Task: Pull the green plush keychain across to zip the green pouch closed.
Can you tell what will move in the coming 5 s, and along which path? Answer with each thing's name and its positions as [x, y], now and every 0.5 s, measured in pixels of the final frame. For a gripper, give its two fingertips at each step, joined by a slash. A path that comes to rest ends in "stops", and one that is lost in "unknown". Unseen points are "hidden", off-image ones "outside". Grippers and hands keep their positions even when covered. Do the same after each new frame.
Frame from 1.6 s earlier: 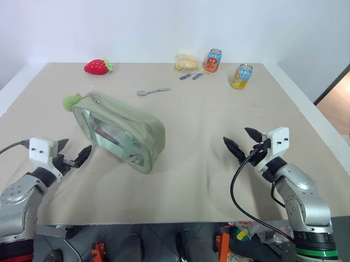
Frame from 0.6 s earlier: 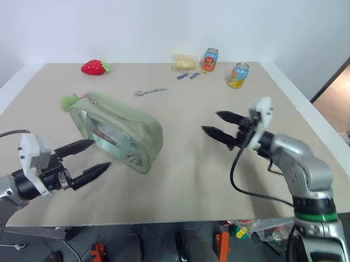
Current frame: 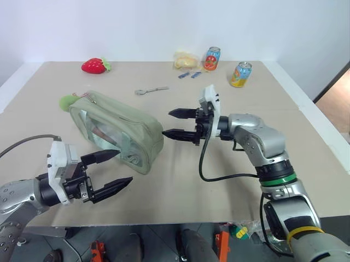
green zippered pouch: [119, 131] [116, 131] [122, 129] [162, 121] [165, 121] [162, 121] [166, 121] [179, 123] [177, 124] stops
green plush keychain: [71, 103] [68, 103] [75, 102] [116, 101] [120, 100] [118, 100] [120, 103] [132, 112] [130, 112] [128, 111] [143, 105]
left gripper: [120, 152]/[133, 178] [123, 147]/[136, 172] [126, 142]/[139, 167] [131, 142]/[143, 166] [133, 140]/[145, 164] [135, 134]/[147, 158] [136, 133]/[148, 156] [142, 135]/[153, 160] [136, 124]/[143, 139] [130, 113]/[133, 118] [143, 104]/[146, 107]
right gripper: [168, 113]/[162, 132] [159, 117]/[154, 128] [160, 118]/[157, 123] [203, 103]/[201, 110] [220, 69]/[208, 92] [208, 111]/[193, 126] [202, 118]/[197, 122] [218, 116]/[213, 122] [216, 117]/[211, 123] [214, 118]/[209, 124] [214, 119]/[209, 125]

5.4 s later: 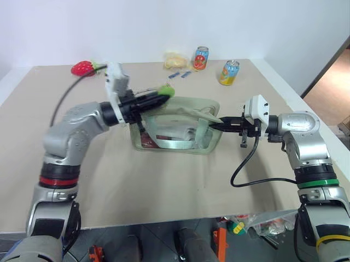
green zippered pouch: [176, 124] [176, 124] [174, 124] [174, 124] [177, 124] [185, 124] [185, 124] [191, 124] [189, 126] [183, 123] [184, 124]
green plush keychain: [165, 93] [165, 100] [162, 102] [162, 100] [165, 99] [172, 99] [176, 98] [203, 82] hidden hidden hidden
left gripper: [167, 93]/[170, 97] [156, 100]/[162, 111] [122, 101]/[136, 120] [135, 112]/[139, 115] [138, 111]/[141, 114] [145, 112]/[148, 115] [146, 112]/[149, 115] [151, 112]/[154, 115] [151, 112]/[154, 114] [145, 112]/[148, 115] [137, 105]/[154, 120]
right gripper: [214, 120]/[209, 125] [213, 119]/[208, 124] [213, 118]/[207, 124] [214, 117]/[206, 128] [197, 75]/[191, 111] [161, 87]/[158, 116] [173, 98]/[172, 103] [201, 81]/[200, 86] [226, 139]/[224, 142] [221, 126]/[219, 129] [253, 90]/[232, 106]

